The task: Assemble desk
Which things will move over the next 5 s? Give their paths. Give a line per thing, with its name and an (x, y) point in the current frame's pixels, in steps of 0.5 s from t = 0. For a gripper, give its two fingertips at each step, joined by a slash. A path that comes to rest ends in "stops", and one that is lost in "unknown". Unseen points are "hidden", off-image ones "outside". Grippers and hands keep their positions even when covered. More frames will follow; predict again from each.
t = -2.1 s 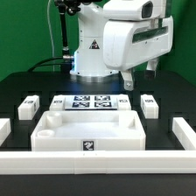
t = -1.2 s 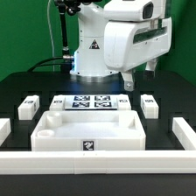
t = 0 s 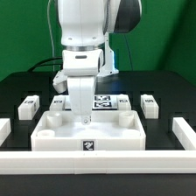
white square tabletop: (89, 131) (87, 133) (86, 133) (91, 133) (119, 136) (130, 138) stops
gripper: (86, 123)/(88, 111) (87, 118)/(87, 116) (87, 118)/(87, 117) (83, 118)/(83, 117) (114, 124)/(114, 123) (121, 124)/(121, 123) (122, 130)/(120, 118) (122, 131)/(120, 117) (124, 112)/(130, 101) (129, 98)/(150, 90) (138, 99)/(166, 94)

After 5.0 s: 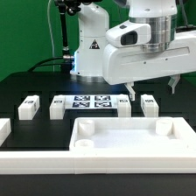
white table leg: (150, 106) (150, 106) (150, 106) (150, 106) (150, 106) (150, 106) (151, 106) (153, 78) (164, 76) (171, 67) (178, 58)
gripper: (138, 99)/(166, 94) (144, 100)/(173, 96) (140, 98)/(168, 96) (142, 103)/(171, 102) (140, 107)/(166, 106) (147, 108)/(161, 107) (148, 107)/(160, 106) (150, 76)/(163, 74) (160, 78)/(174, 76) (159, 55)/(175, 52) (168, 29)/(185, 27)

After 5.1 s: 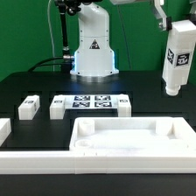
white table leg: (179, 56) (181, 66) (184, 80) (181, 92) (180, 101) (181, 107) (183, 110) (181, 112) stops
gripper: (170, 29)/(187, 27) (168, 37)/(185, 36) (173, 49)/(190, 48) (165, 63)/(181, 62) (170, 73)/(185, 72) (174, 77)/(189, 76) (175, 81)/(190, 80) (175, 88)/(190, 87) (169, 88)/(194, 86) (166, 88)/outside (163, 87)/outside

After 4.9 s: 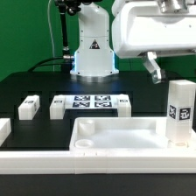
white table leg: (181, 114) (181, 114) (181, 114) (179, 114) (178, 114) (179, 114) (179, 115) (179, 115) (177, 114) (179, 115) (182, 116)
gripper: (165, 80)/outside (165, 95)/outside (166, 97)/(194, 91) (172, 96)/(190, 94) (168, 95)/(185, 95) (170, 94)/(182, 97) (159, 97)/outside (163, 97)/outside (168, 97)/(187, 94) (171, 97)/(188, 98) (181, 95)/(190, 99)

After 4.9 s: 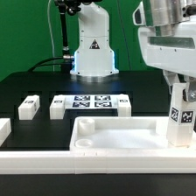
white table leg: (182, 116) (179, 116) (179, 116) (179, 116) (175, 115) (179, 116) (183, 116) (180, 116) (179, 116) (182, 116) (178, 116)
gripper: (179, 96)/(189, 99) (174, 96)/outside (171, 97)/outside (157, 97)/(194, 90) (168, 95)/(187, 93) (170, 95)/(186, 96) (180, 91)/(188, 95) (169, 94)/outside (164, 98)/outside (173, 100)/(194, 99) (170, 99)/(186, 101)

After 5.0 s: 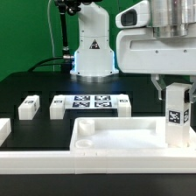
white square tabletop: (131, 138) (131, 137) (130, 134) (125, 127) (123, 135) stops
white table leg: (178, 116) (181, 117) (182, 117) (179, 116) (169, 116) stops
gripper: (170, 99)/(186, 101) (176, 99)/(186, 103) (181, 99)/(184, 104) (188, 100)/(185, 105) (190, 99)/(186, 106) (194, 87)/(194, 95) outside outside (191, 62)/outside (149, 61)/(178, 55) (141, 65)/(174, 57)

